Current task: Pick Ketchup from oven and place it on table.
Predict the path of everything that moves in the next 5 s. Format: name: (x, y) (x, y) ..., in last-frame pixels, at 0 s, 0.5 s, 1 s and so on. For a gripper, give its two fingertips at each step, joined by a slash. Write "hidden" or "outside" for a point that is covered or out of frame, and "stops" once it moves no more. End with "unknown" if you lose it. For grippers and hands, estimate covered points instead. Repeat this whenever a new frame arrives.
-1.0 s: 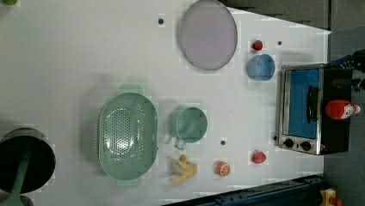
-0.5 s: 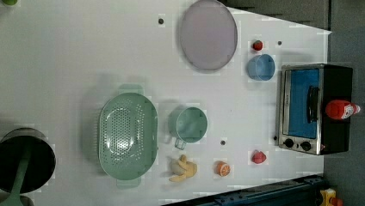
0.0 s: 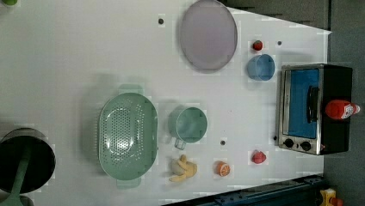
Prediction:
red ketchup bottle: (341, 109) (341, 109) (341, 109) (342, 111) (342, 108) (347, 107) (337, 99) (326, 90) (315, 81) (271, 102) (252, 112)
black robot gripper: outside outside (352, 101)/(356, 120) (346, 98)/(347, 125) (343, 97)/(344, 120) (350, 98)/(350, 118) (334, 89)/(339, 110) (318, 79)/(328, 101) (302, 70)/(317, 93) (257, 95)/(269, 110) (241, 106)/(251, 119)

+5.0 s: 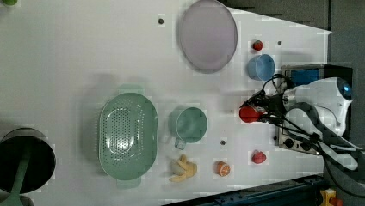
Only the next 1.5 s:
red ketchup bottle: (253, 113) (240, 110) stops
black robot gripper: (241, 106)/(251, 120) (236, 97)/(249, 114) (280, 66)/(294, 88) (332, 57)/(342, 83)

